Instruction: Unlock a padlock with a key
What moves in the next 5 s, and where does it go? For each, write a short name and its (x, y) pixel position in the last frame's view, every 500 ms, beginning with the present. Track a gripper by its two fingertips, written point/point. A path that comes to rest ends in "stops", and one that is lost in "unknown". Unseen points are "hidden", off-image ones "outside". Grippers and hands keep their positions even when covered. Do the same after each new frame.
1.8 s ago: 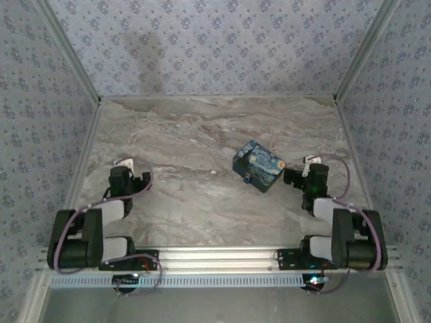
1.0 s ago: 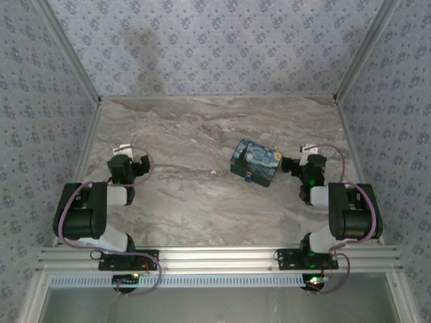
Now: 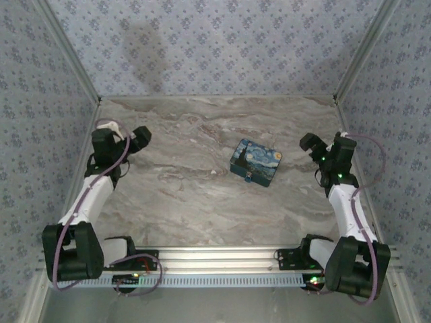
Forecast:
blue Starry Night tin box: (256, 163) (246, 164) (236, 165) (226, 166) (224, 166) stops
small blue padlock: (248, 179) (240, 181) (233, 183) (225, 184) stops
robot's left gripper: (130, 139)/(147, 129) (171, 150)/(188, 145) (174, 156)/(191, 150) (189, 162)/(204, 157) (185, 162)/(200, 157) (170, 172)/(185, 165) (168, 181)/(182, 173) (174, 187)/(183, 182) (179, 182)/(184, 180) (179, 186)/(184, 184) (181, 185)/(181, 185)
robot's right gripper: (307, 135)/(323, 150) (277, 149)/(289, 160) (255, 145)/(266, 152) (235, 154)/(247, 159) (237, 154)/(251, 158) (246, 152)/(260, 155) (234, 164)/(247, 167) (246, 160)/(261, 162) (254, 170)/(268, 171) (255, 174)/(270, 176) (257, 175)/(271, 177)

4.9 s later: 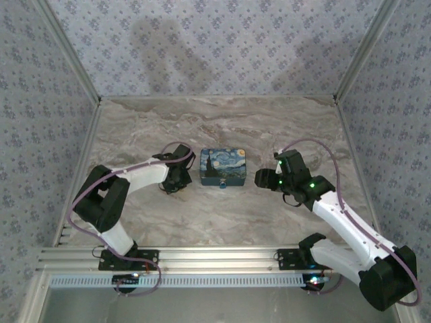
robot's left gripper: (181, 185)/(181, 185) (179, 185)/(185, 182) (178, 191)/(185, 188) (175, 191)/(182, 189) (171, 188)/(180, 185) (175, 192)/(179, 191) (178, 190)/(178, 190) (203, 162)/(203, 162) (224, 161)/(224, 161) (229, 161)/(229, 161) (221, 159)/(228, 159)
robot's right gripper: (257, 174)/(271, 176) (257, 175)/(271, 177) (258, 176)/(272, 178) (258, 175)/(272, 177) (258, 176)/(272, 179) (258, 176)/(272, 179) (258, 176)/(272, 179) (247, 168)/(258, 168) (237, 155)/(242, 155) (230, 153)/(232, 153) (231, 148)/(232, 148)

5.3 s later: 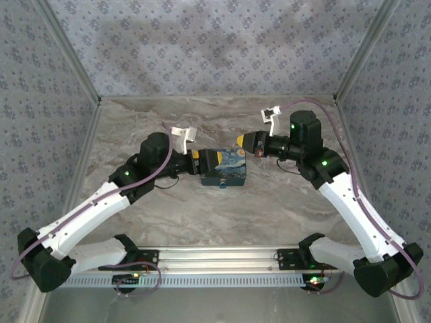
small silver key on ring: (236, 145) (229, 147) (228, 146) (230, 145) (232, 144) (236, 152) (239, 161) (244, 163) (248, 164) (253, 161) (250, 154)
robot's left gripper: (209, 156)/(221, 156) (222, 144)/(227, 150) (232, 151)/(233, 154) (230, 153)/(230, 154) (230, 154)/(230, 154) (231, 155)/(231, 155) (238, 170)/(238, 170) (238, 172)/(238, 172) (236, 170)/(237, 171) (223, 149)/(230, 148) (232, 148)/(238, 139)
robot's right gripper: (237, 137)/(237, 137) (231, 141)/(231, 141) (230, 138)/(230, 138) (232, 136)/(232, 136) (234, 135)/(234, 135) (248, 140)/(253, 140) (241, 152)/(245, 150) (239, 163)/(240, 161) (242, 166)/(243, 165) (254, 154)/(254, 154) (246, 150)/(247, 149)

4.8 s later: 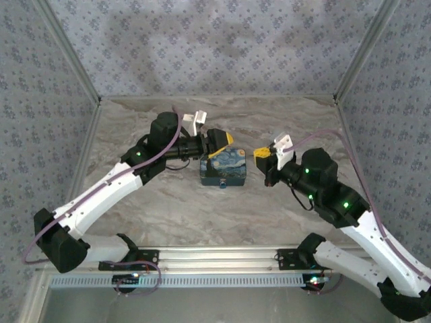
small silver key on ring: (254, 156) (246, 151) (242, 147) (241, 147) (235, 146) (228, 143) (233, 141) (233, 140) (233, 140) (234, 140) (237, 140)
robot's left gripper: (224, 146)/(232, 140) (239, 146)/(244, 137) (243, 144)/(245, 138) (244, 140)/(244, 140) (236, 139)/(236, 139) (228, 134)/(228, 134) (234, 129)/(234, 129) (236, 129)/(236, 129) (235, 127)/(235, 127) (235, 127)/(235, 127) (221, 133)/(229, 133)
robot's right gripper: (254, 150)/(254, 150) (241, 145)/(242, 145) (242, 145)/(243, 145) (240, 150)/(240, 150) (247, 155)/(261, 144) (254, 139)/(262, 137) (244, 138)/(246, 136) (237, 140)/(238, 138) (235, 141)/(236, 139) (236, 139)/(236, 139) (241, 137)/(241, 137)

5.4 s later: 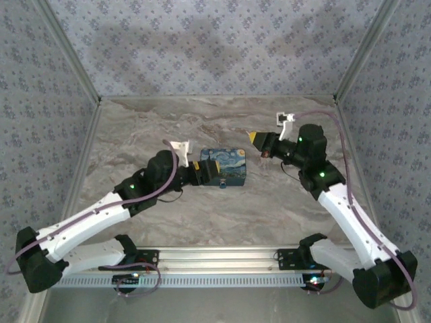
blue Starry Night tin box: (223, 167) (223, 167) (223, 167) (224, 166) (226, 163) (227, 162) stops
small blue padlock: (223, 185) (223, 185) (223, 185) (223, 184) (223, 180) (223, 179) (223, 178) (227, 176) (230, 176) stops
robot's left gripper: (206, 166)/(218, 164) (207, 190)/(221, 188) (204, 188)/(220, 186) (203, 178)/(218, 174) (202, 168)/(219, 163) (200, 183)/(219, 183) (216, 178)/(233, 182) (224, 175)/(240, 181) (232, 178)/(244, 186) (231, 178)/(241, 183) (232, 180)/(240, 183)
robot's right gripper: (251, 132)/(251, 132) (250, 133)/(250, 133) (251, 138)/(252, 138) (252, 136)/(253, 136) (248, 134)/(249, 134) (250, 136)/(250, 136) (252, 141)/(252, 141) (253, 138)/(253, 138) (252, 138)/(252, 138) stops

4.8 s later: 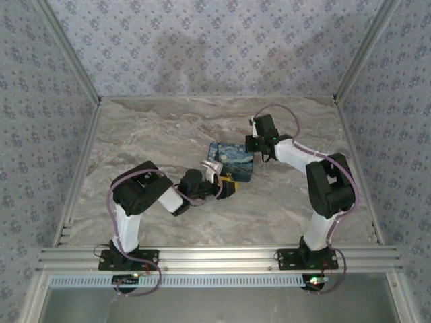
robot's right gripper: (249, 139)/(250, 139) (250, 139)/(250, 139) (249, 139)/(249, 139) (248, 139)/(249, 139) (248, 139)/(249, 139) (250, 138)/(251, 138) (250, 138)/(251, 138) (249, 139)/(250, 139) (249, 140)/(249, 140) (253, 141)/(253, 141) (269, 145)/(269, 145)

